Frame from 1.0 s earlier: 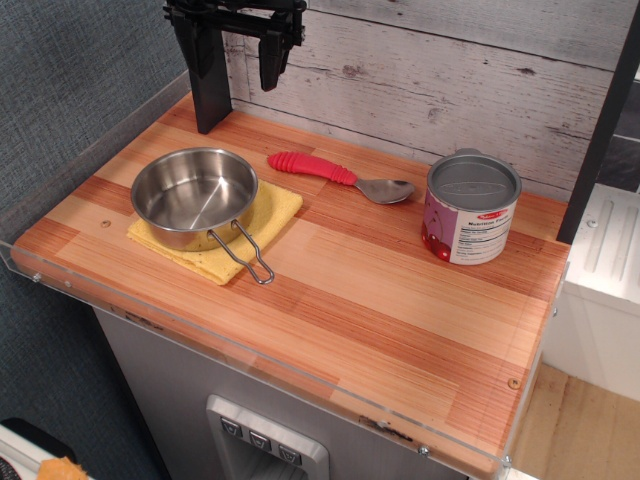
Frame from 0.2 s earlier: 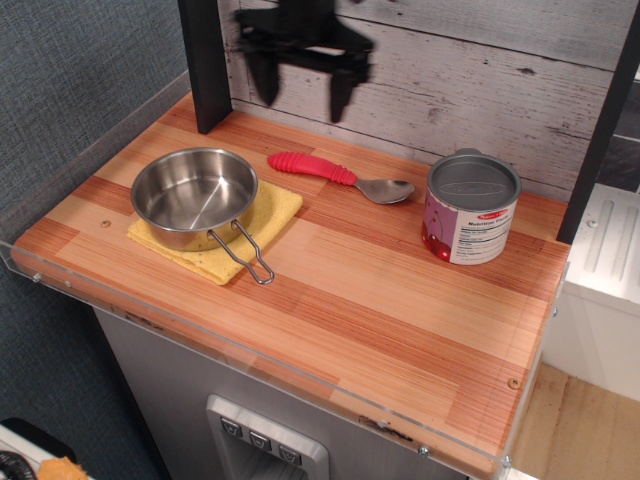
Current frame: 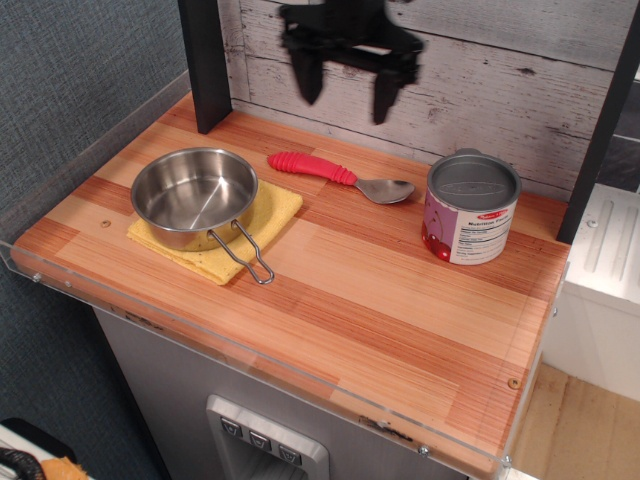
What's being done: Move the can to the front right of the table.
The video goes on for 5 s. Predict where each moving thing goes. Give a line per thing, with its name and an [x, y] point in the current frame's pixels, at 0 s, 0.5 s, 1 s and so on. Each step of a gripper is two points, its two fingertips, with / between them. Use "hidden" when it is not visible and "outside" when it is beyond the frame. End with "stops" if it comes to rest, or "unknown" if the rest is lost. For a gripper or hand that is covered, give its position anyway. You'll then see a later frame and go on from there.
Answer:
toy can with gray lid: [470, 209] [470, 209] [470, 209] [470, 209] [454, 218] [432, 238] [407, 275] [389, 321] [386, 338] stops
black robot gripper: [311, 105]/[378, 124] [399, 91]/[470, 109] [449, 117]/[520, 132] [448, 148]/[514, 166] [436, 181]/[503, 204] [415, 195]/[486, 217] [387, 226]/[462, 249] [371, 269]/[449, 299] [366, 265]/[443, 298] [370, 187]/[448, 211] [397, 137]/[478, 156]

